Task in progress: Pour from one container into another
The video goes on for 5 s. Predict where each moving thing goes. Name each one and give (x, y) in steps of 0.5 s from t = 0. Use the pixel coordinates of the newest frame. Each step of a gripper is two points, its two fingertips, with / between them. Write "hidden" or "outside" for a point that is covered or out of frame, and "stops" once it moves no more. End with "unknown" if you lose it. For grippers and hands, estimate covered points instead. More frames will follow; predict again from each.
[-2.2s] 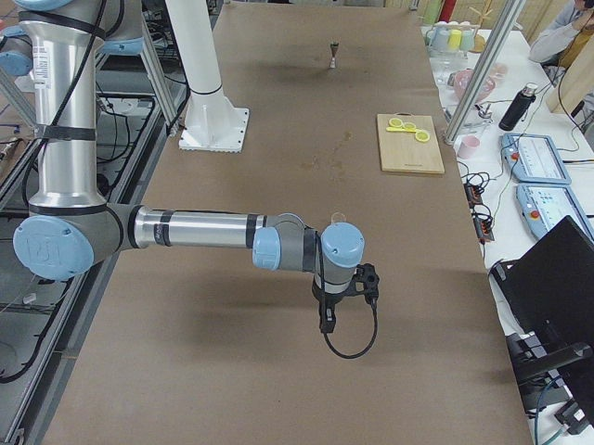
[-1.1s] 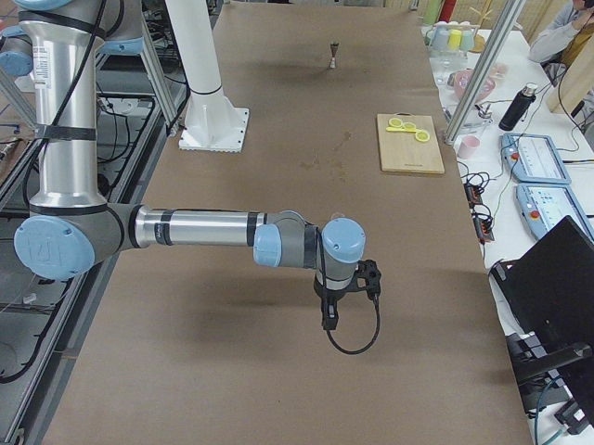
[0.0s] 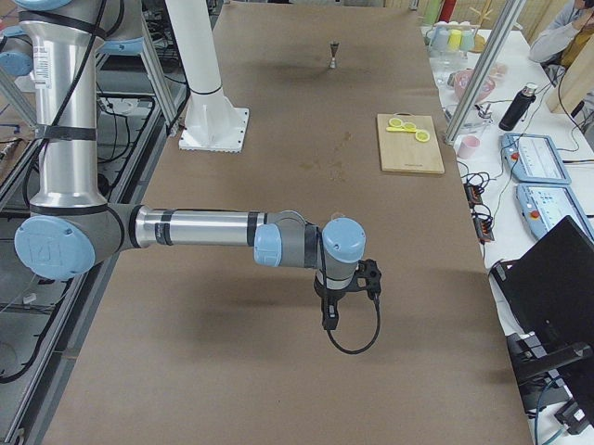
robot's left gripper: outside/(337, 2) outside/(338, 3) outside/(339, 3) outside/(342, 3) outside/(342, 3) outside/(342, 3) outside/(343, 3) outside/(346, 2) (343, 4)/(348, 10) (335, 17)/(339, 23) (327, 24)/(332, 30)
robot's right gripper: (324, 290)/(327, 323) (324, 290)/(327, 323) (325, 289)/(328, 322) (335, 278)/(341, 311) (355, 245)/(367, 275) (367, 229)/(385, 256) (359, 224)/(385, 244) (341, 219)/(371, 230) (328, 223)/(357, 230) (329, 226)/(357, 234) (334, 215)/(360, 229)

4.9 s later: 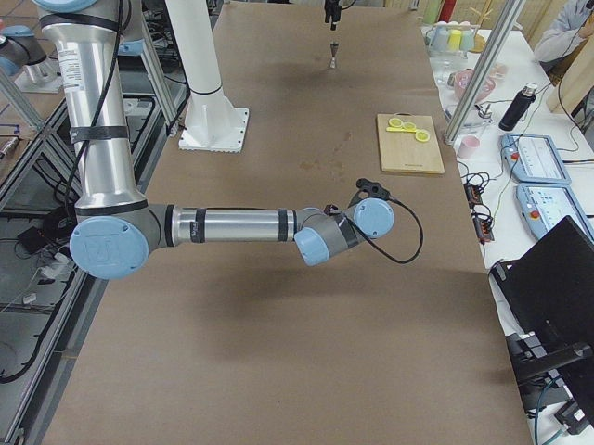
robot's left gripper: (327, 24)/(333, 31) (317, 20)/(320, 27) (305, 19)/(306, 28) (301, 27)/(304, 37) (296, 38)/(301, 49) (295, 40)/(299, 50) (302, 33)/(307, 43) (308, 36)/(313, 45) (313, 40)/(317, 49) (317, 41)/(320, 51) (317, 48)/(320, 58)
robot's right gripper: (334, 216)/(360, 229) (330, 218)/(355, 233) (316, 222)/(343, 232) (309, 226)/(337, 233) (313, 232)/(341, 237) (321, 233)/(348, 236) (326, 230)/(353, 233) (326, 230)/(353, 233) (328, 224)/(355, 228) (325, 226)/(351, 228) (318, 235)/(344, 238)

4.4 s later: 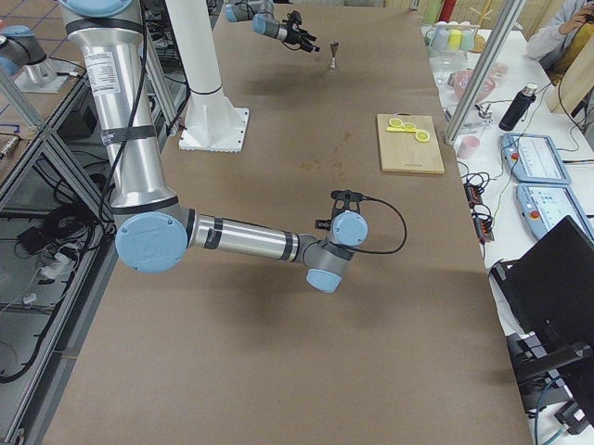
metal jigger: (333, 55) (333, 55) (333, 55) (333, 55) (333, 55) (333, 55) (333, 55) (333, 55) (335, 54) (341, 54) (348, 54)
robot's left gripper: (316, 40)/(320, 50) (317, 47)/(320, 57) (321, 49)/(324, 58) (327, 50)/(331, 59) (330, 50)/(335, 58) (335, 51)/(340, 59) (336, 52)/(340, 59) (337, 53)/(341, 59) (339, 54)/(341, 57) (347, 49)/(348, 51) (355, 51)/(355, 54)
robot's right gripper: (326, 224)/(353, 227) (318, 234)/(345, 237) (319, 233)/(344, 236) (324, 235)/(349, 237) (326, 232)/(351, 234) (325, 233)/(351, 233) (328, 231)/(353, 230) (330, 230)/(355, 230) (328, 228)/(353, 228) (325, 227)/(349, 227) (323, 227)/(347, 227)

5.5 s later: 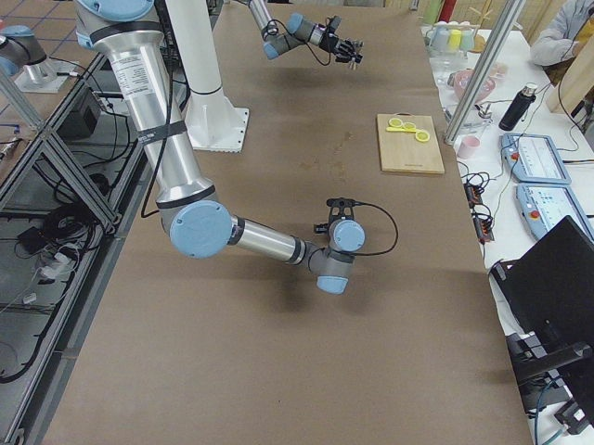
metal jigger: (355, 55) (348, 74) (340, 91) (335, 97) (330, 101) (329, 103) (328, 104) (327, 102) (327, 101) hidden hidden
robot's left gripper: (363, 59)/(361, 62) (358, 76)/(355, 79) (349, 98)/(346, 100) (346, 104)/(342, 106) (337, 108)/(333, 110) stops
robot's right gripper: (323, 227)/(345, 227) (324, 227)/(344, 227) (326, 227)/(342, 227) (327, 227)/(341, 227) (328, 224)/(341, 224) (331, 217)/(344, 217) (338, 202)/(352, 201) (352, 174)/(365, 174) (360, 149)/(374, 150) (355, 135)/(369, 135) (350, 121)/(363, 121)

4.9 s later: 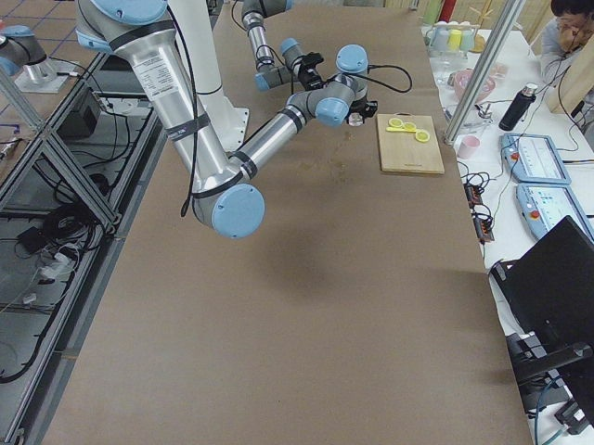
small clear glass cup: (355, 118) (354, 114) (353, 111) (352, 108) (348, 104) (344, 100) (340, 97) (336, 95) (331, 95) (327, 95) (325, 95)
robot's right gripper: (350, 122)/(363, 121) (348, 119)/(362, 118) (347, 118)/(360, 118) (346, 112)/(359, 112) (342, 107)/(355, 106) (338, 105)/(351, 103) (333, 104)/(346, 103) (329, 103)/(342, 102) (322, 103)/(335, 102) stops

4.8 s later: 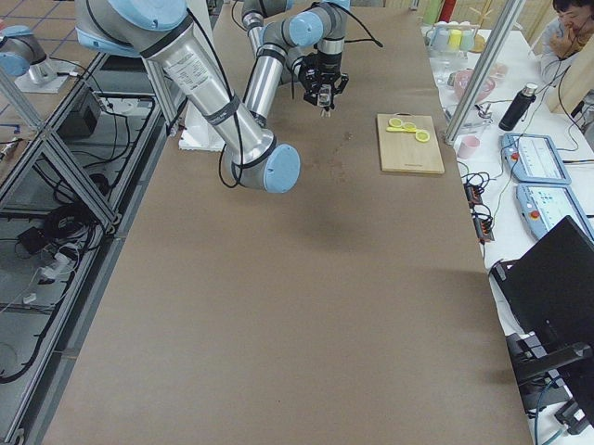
robot's right gripper: (317, 104)/(330, 104) (321, 103)/(334, 104) (326, 100)/(339, 101) (326, 98)/(339, 99) (324, 98)/(337, 98) (322, 98)/(335, 97) (322, 96)/(335, 96) (326, 96)/(338, 97) stops

